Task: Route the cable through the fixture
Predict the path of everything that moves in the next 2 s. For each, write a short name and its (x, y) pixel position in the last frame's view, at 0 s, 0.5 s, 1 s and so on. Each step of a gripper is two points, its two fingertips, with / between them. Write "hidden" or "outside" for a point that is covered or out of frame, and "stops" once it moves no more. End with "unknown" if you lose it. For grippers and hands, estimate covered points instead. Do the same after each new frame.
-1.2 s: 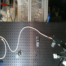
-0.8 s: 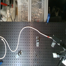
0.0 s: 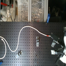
white cable with red band: (19, 38) (19, 38) (18, 37) (17, 36) (16, 35)
robot's right gripper: outside outside (63, 27)/(63, 27) (60, 25)/(60, 24) (55, 22)/(55, 21)

